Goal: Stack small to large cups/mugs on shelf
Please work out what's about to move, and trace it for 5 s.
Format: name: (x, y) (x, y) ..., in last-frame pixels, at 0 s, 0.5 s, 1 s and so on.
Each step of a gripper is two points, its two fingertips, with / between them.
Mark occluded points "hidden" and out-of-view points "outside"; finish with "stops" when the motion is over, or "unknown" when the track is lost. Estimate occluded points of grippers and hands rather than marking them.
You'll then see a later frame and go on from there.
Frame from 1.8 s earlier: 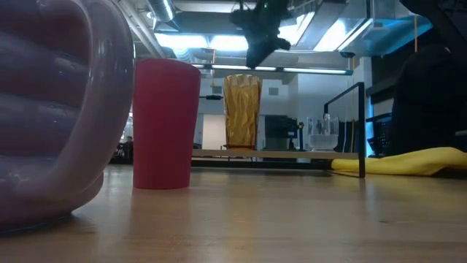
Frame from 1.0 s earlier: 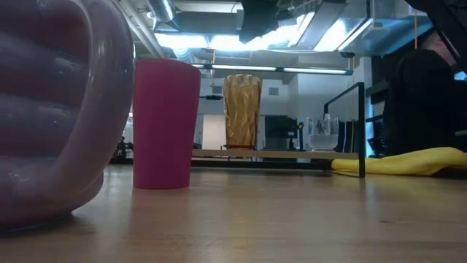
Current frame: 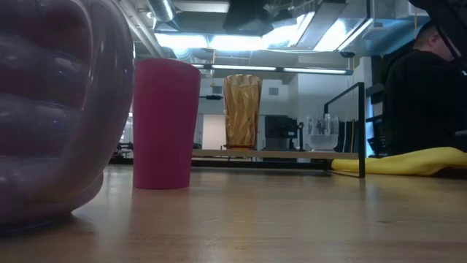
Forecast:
robot's left gripper: outside outside outside (225, 17)/(225, 15) (227, 15)/(227, 14) outside outside (263, 24)/(262, 24) (250, 78)/(250, 77) (258, 71)/(258, 71) (244, 94)/(243, 94)
robot's right gripper: (224, 30)/(227, 33) outside outside outside outside outside outside outside outside outside outside

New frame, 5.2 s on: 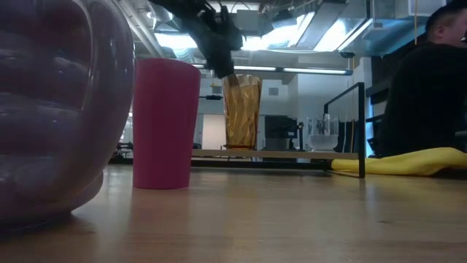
amber faceted tumbler: (242, 112) (242, 112) (242, 112) (242, 112) (236, 111) (231, 110) (216, 108) (199, 102) (193, 105) (188, 108) (190, 110)
robot's left gripper: (237, 89)/(237, 87) (239, 80)/(238, 76) (233, 85)/(234, 80) (228, 90)/(231, 86) (230, 93)/(233, 89) (225, 99)/(227, 97) (212, 99)/(212, 99) (203, 89)/(203, 89) (199, 89)/(199, 89) (195, 95)/(195, 95) (198, 100)/(198, 100)

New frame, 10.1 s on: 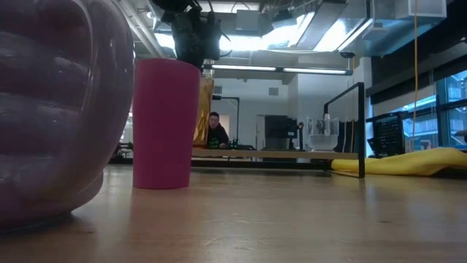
robot's left gripper: (199, 96)/(199, 95) (198, 94)/(198, 93) (205, 72)/(205, 69) (194, 52)/(192, 49) (183, 13)/(184, 9) (138, 24)/(142, 21) (133, 34)/(140, 29) (138, 34)/(147, 30) (136, 56)/(155, 51) (140, 76)/(159, 73) (143, 87)/(158, 86)

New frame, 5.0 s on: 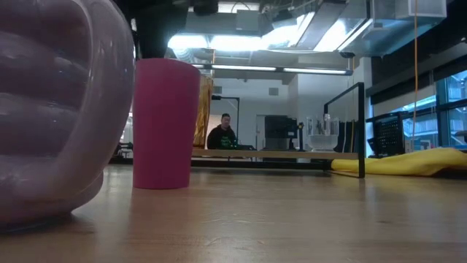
pink plastic cup: (165, 123) (215, 63) (240, 32) (239, 51) (242, 74) (246, 80) (247, 80) (248, 78) (247, 79) (246, 84) (249, 82)
robot's left gripper: (143, 87)/(158, 86) (170, 75)/(171, 75) (232, 12)/(232, 11) (237, 40)/(237, 40) (248, 65)/(248, 65) (244, 69)/(244, 69) (246, 69)/(246, 69) (247, 67)/(247, 67) (247, 68)/(247, 68) stops
robot's right gripper: outside outside outside outside outside outside outside outside (311, 71)/(314, 74) (290, 84)/(293, 88) (269, 93)/(271, 97)

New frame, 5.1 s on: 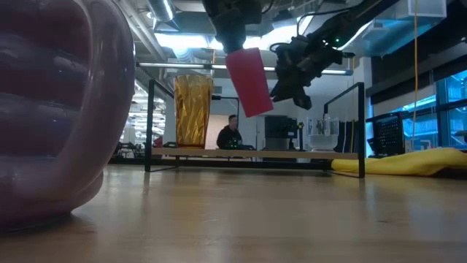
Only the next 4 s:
pink plastic cup: (250, 82) (242, 85) (241, 90) (240, 98) (240, 103) (240, 105) (240, 107) (239, 110) (239, 113)
robot's left gripper: (247, 71)/(247, 71) (240, 75)/(240, 75) (238, 83)/(238, 83) (239, 90)/(239, 90) (240, 91)/(240, 91) (240, 94)/(240, 94) (238, 94)/(238, 94) (236, 100)/(236, 100) (239, 100)/(239, 99)
robot's right gripper: (270, 96)/(271, 100) (258, 83)/(259, 88) (263, 99)/(263, 99) (265, 101)/(265, 101) (265, 101)/(265, 101) (269, 103)/(269, 103) (261, 114)/(261, 114) (257, 118)/(257, 118) (256, 117)/(256, 117)

